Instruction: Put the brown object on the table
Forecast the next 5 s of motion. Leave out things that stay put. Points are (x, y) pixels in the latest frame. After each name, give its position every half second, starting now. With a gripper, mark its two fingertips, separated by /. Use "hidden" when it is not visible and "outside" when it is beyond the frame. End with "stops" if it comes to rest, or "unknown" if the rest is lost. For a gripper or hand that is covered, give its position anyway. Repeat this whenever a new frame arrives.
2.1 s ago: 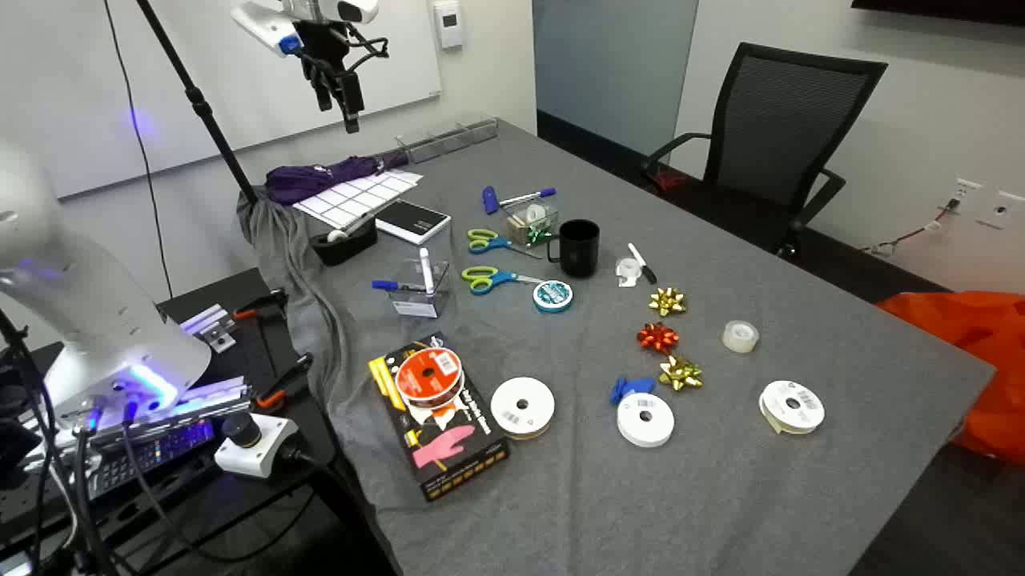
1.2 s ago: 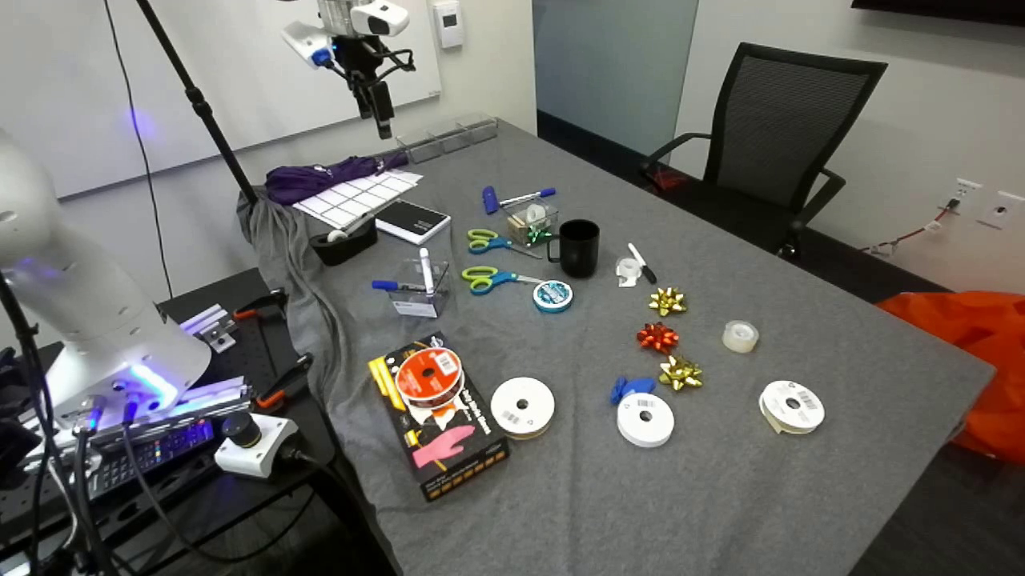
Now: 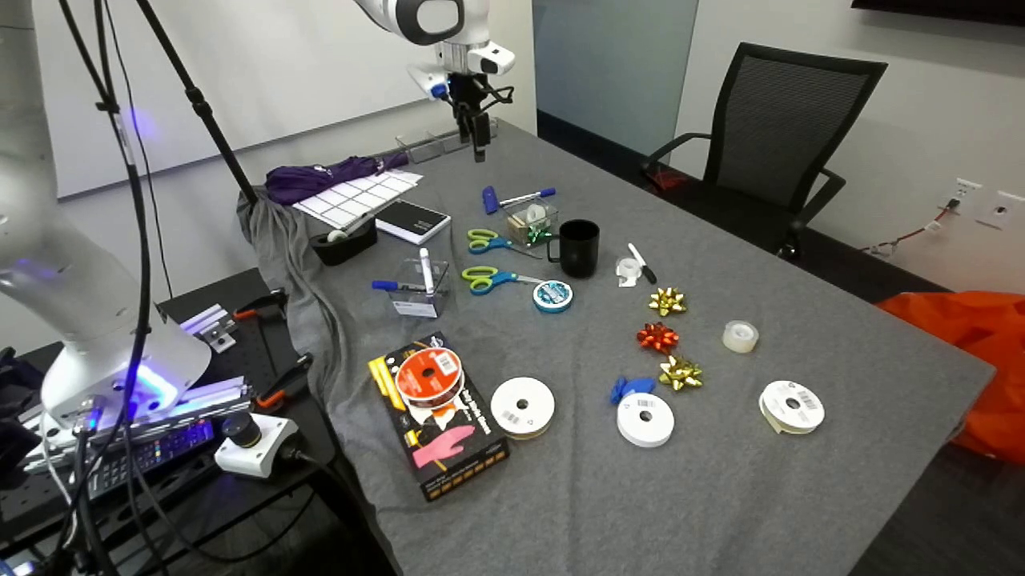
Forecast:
gripper: (481, 159)/(466, 143) (506, 168)/(486, 151) (522, 172)/(500, 156) (520, 177)/(500, 162) (521, 199)/(505, 184) (525, 205)/(511, 192) (532, 218)/(519, 206) (534, 225)/(519, 212) (534, 226)/(518, 212) stops

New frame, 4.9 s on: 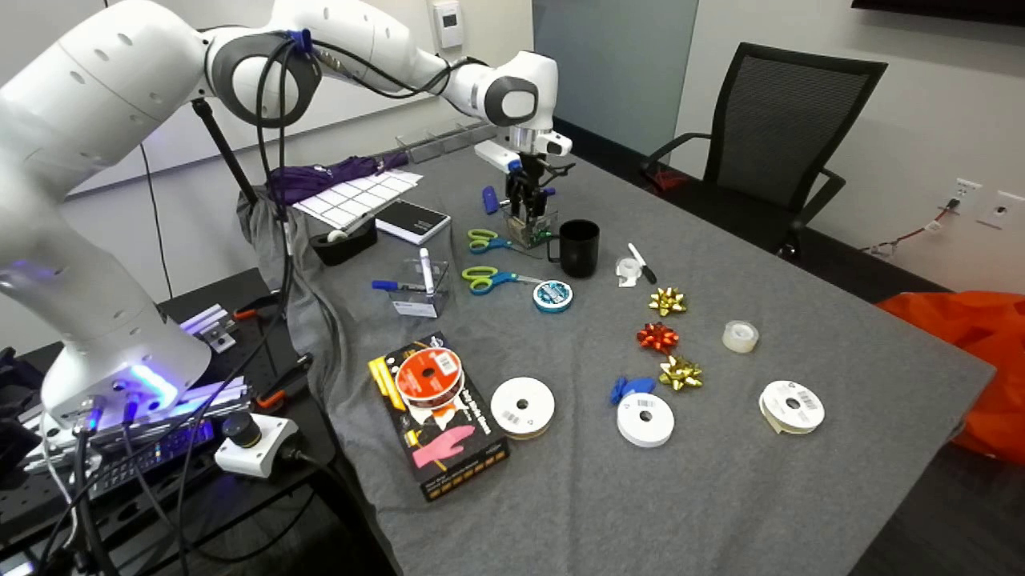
small brown box: (520, 230) (520, 230) (520, 226) (522, 218) (516, 203) (507, 186) (512, 206) (522, 243) (531, 276) (537, 302) (539, 319)
gripper: (531, 230)/(516, 219) (527, 233)/(515, 225) (526, 233)/(515, 225) (530, 223)/(518, 215) (522, 203)/(510, 194) (516, 180)/(501, 169) (525, 210)/(505, 200) (543, 255)/(519, 248) (547, 274)/(521, 268) (551, 301)/(525, 297) (552, 321)/(526, 318)

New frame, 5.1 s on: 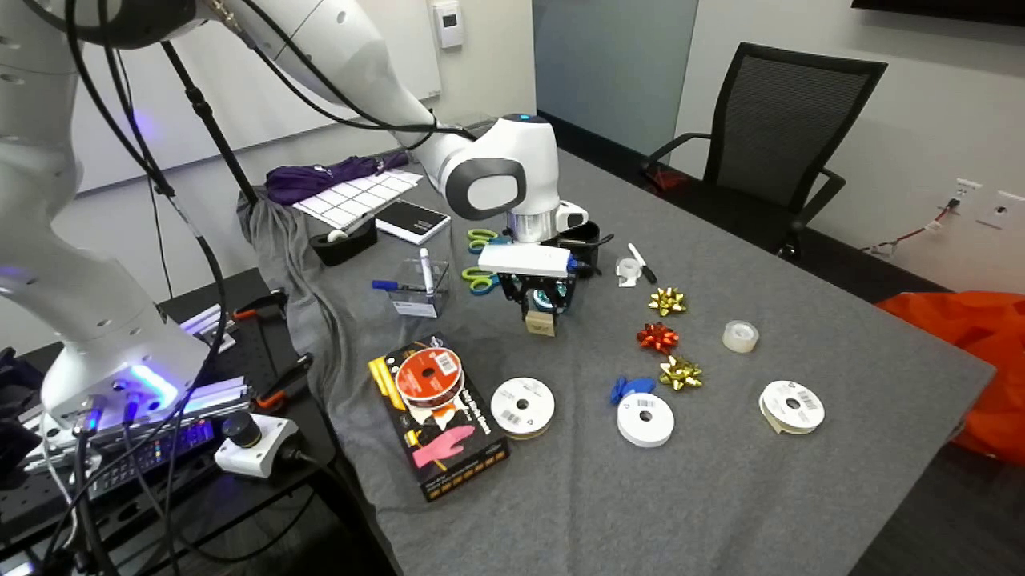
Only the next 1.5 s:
gripper: (555, 322)/(528, 319) (574, 325)/(529, 328) (573, 324)/(526, 327) (538, 280)/(492, 277)

